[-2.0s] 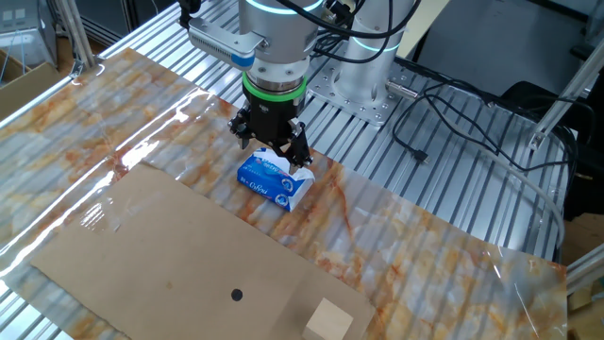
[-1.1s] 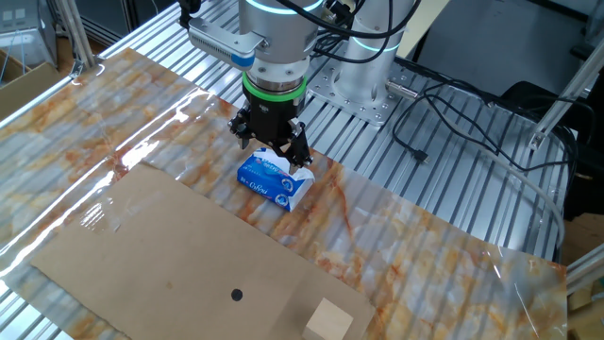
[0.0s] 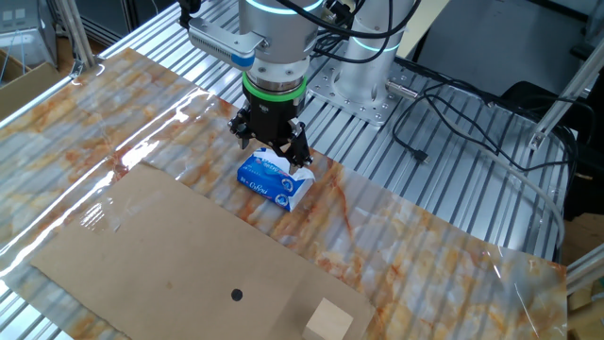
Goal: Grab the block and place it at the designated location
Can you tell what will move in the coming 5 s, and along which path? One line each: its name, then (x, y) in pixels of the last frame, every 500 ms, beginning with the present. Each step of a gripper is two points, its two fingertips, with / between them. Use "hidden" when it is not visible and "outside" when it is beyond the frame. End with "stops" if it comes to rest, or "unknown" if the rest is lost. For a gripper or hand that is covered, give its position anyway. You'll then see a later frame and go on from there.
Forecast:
gripper: (292, 170)/(246, 146) (290, 172)/(248, 149) (277, 174)/(260, 159) (272, 172)/(266, 165) (275, 169)/(275, 169) (289, 181)/(289, 181) (300, 197)/(300, 197) (304, 208)/(304, 208) (307, 216)/(307, 216) stops

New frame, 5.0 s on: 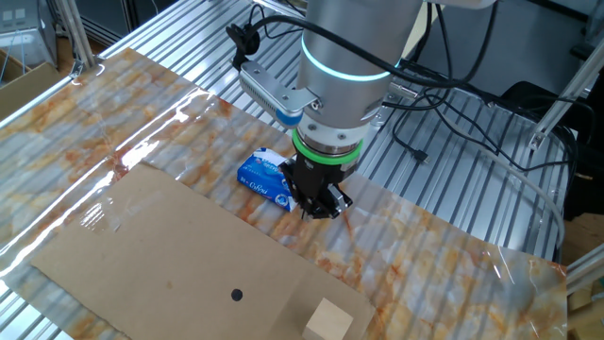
gripper: (307, 216)/(307, 216) (307, 217)/(307, 217) (308, 217)/(308, 217) (307, 216)/(307, 216) (307, 216)/(307, 216) (307, 216)/(307, 216) (308, 216)/(308, 216) (311, 220)/(311, 220) (319, 233)/(319, 233) (324, 247)/(324, 247) (337, 264)/(337, 264)

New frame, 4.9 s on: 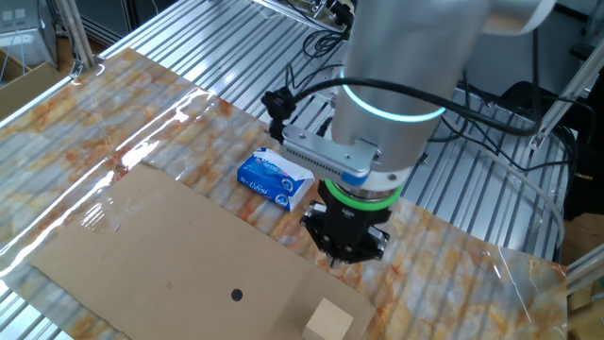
gripper: (337, 264)/(337, 264) (346, 280)/(346, 280) (343, 290)/(343, 290) (341, 297)/(341, 297) (342, 298)/(340, 296) (353, 307)/(328, 293) (368, 312)/(317, 284) (365, 311)/(320, 286) (364, 312)/(320, 285) (364, 312)/(320, 286) (369, 312)/(316, 282)

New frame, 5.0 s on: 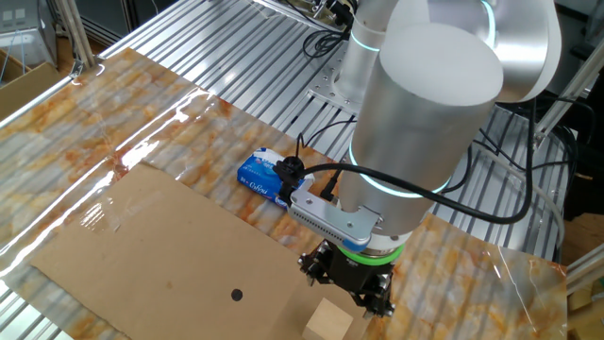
gripper: (364, 312)/(320, 286) (371, 313)/(316, 280) (370, 314)/(315, 281) (368, 320)/(315, 287) (365, 329)/(313, 296) (364, 331)/(313, 298) (363, 329)/(313, 297) (357, 328)/(317, 302) (363, 329)/(311, 299) (363, 337)/(311, 306) outside/(311, 311)

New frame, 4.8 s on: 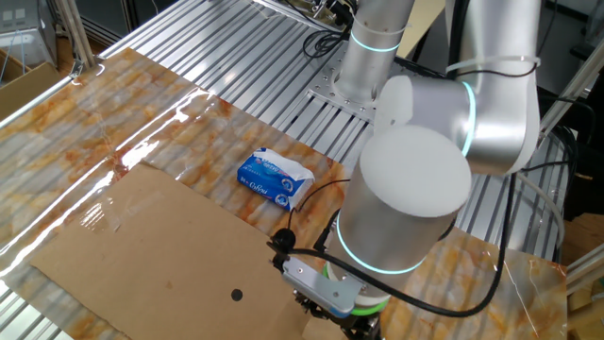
wooden block: (327, 325) (327, 325) (327, 325) (327, 325) (327, 325) (327, 325) (327, 325) (327, 324) (314, 322) (296, 319) (281, 317)
gripper: outside/(311, 310) outside/(311, 312) outside/(312, 310) outside/(311, 310) outside/(308, 314) outside/(312, 321) outside/(316, 325) outside/(315, 323) (337, 334)/(308, 316) (316, 331)/(286, 316) (302, 329)/(271, 315)

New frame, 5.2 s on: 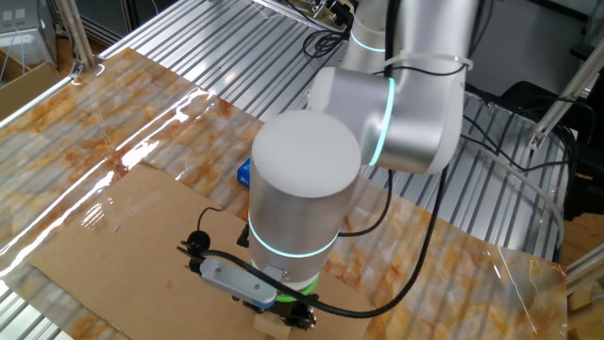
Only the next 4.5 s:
wooden block: (276, 316) (261, 306) (252, 300) (243, 296) (236, 291) (234, 290) (232, 298) stops
gripper: (294, 325)/(263, 313) (282, 315)/(252, 301) (271, 307)/(241, 294) (263, 304)/(233, 291) (255, 298)/(225, 287) stops

